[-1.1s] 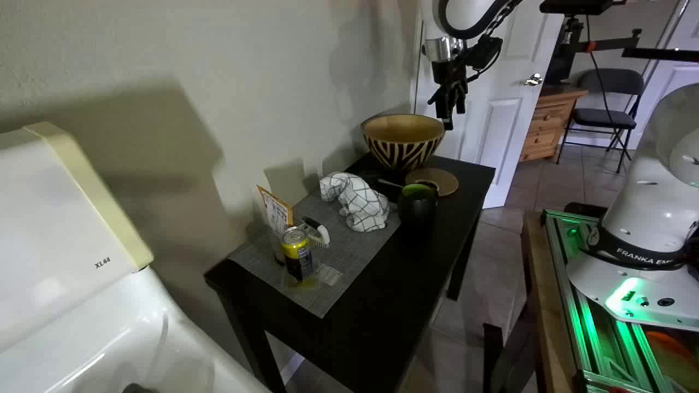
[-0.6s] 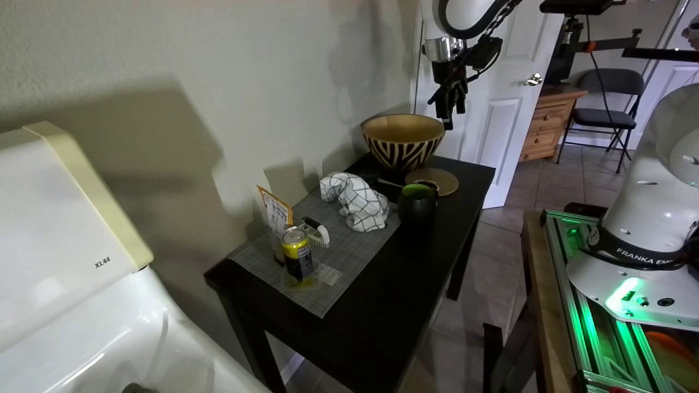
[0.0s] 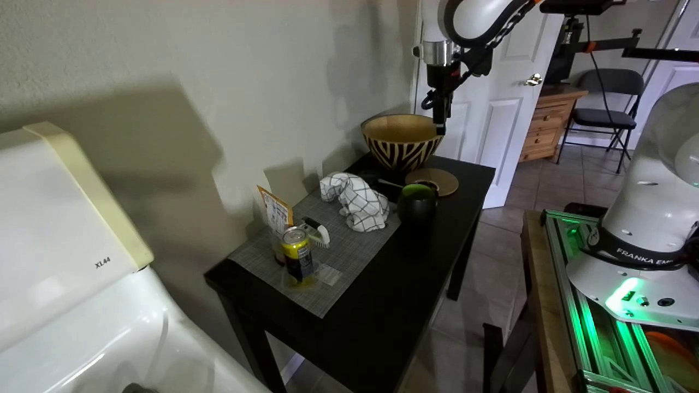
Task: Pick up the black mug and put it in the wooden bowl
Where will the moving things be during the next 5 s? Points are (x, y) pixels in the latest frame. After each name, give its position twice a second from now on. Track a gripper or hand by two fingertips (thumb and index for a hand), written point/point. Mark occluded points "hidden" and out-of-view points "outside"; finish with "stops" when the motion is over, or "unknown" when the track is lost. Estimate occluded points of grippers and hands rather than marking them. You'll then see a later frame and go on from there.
black mug with green interior: (417, 206) (417, 206) (417, 206) (417, 206) (417, 206) (417, 206) (416, 206) (413, 206) (411, 205) (415, 173) (421, 135)
human hand: outside outside outside outside (690, 72)/(685, 65) (685, 75)/(679, 71) (684, 73)/(679, 70) (686, 65)/(682, 62) (688, 46)/(683, 41) (663, 31)/(656, 26) (634, 16)/(626, 12)
gripper: (446, 117)/(442, 134) (439, 139)/(447, 156) (441, 152)/(461, 166) (438, 157)/(459, 170) (429, 168)/(451, 182) (427, 184)/(450, 196) (423, 192)/(438, 201) (424, 196)/(430, 200) (423, 196)/(428, 200) (420, 181)/(424, 184) (432, 138)/(436, 140)

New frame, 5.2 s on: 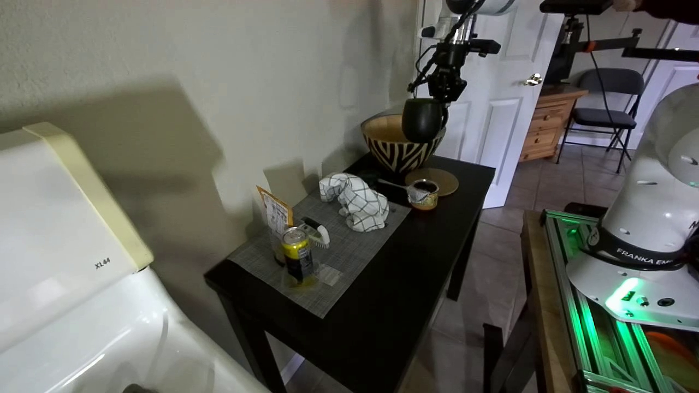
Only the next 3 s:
black mug with green interior: (423, 120) (428, 105) (423, 100) (408, 112) (401, 128) (402, 137) (403, 144)
human hand: (623, 10)/(614, 7) (593, 22)/(584, 19) (571, 39)/(563, 36) (576, 58)/(569, 54) (589, 65)/(583, 60) stops
gripper: (438, 115)/(442, 116) (452, 91)/(454, 93) (441, 92)/(442, 95) (422, 106)/(424, 108) (416, 124)/(417, 127) (418, 135)/(419, 138) (416, 135)/(418, 140)

